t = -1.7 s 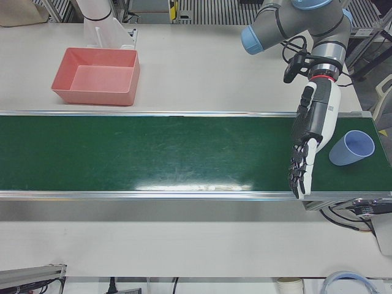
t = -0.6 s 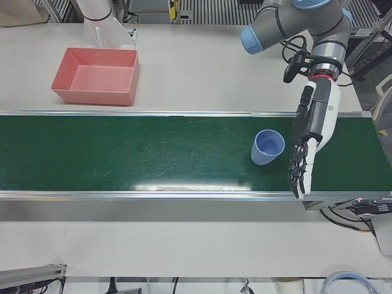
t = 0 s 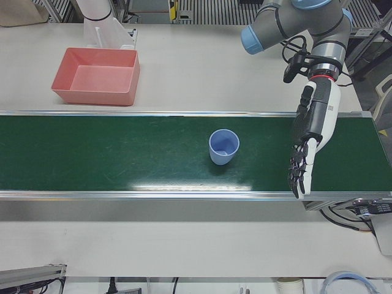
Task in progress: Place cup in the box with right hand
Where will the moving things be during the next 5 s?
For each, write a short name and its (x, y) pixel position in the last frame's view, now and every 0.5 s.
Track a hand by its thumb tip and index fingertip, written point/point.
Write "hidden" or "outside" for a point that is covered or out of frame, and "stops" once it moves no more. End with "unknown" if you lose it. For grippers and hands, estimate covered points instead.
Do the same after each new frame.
blue plastic cup: (224, 147) (186, 147) (148, 146) (108, 146) (68, 146) (32, 146) (12, 146) hidden hidden hidden hidden

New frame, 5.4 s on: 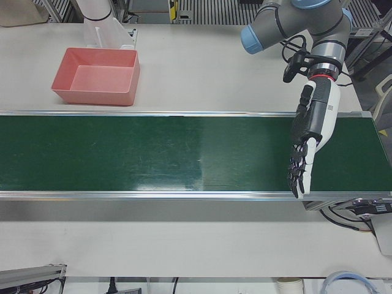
blue plastic cup: hidden hidden hidden hidden hidden hidden (64, 44) (72, 66) (79, 85) stops
left robot hand: outside outside outside outside outside outside (59, 15)/(71, 40) (53, 15)/(63, 38) (48, 16)/(56, 36) outside outside

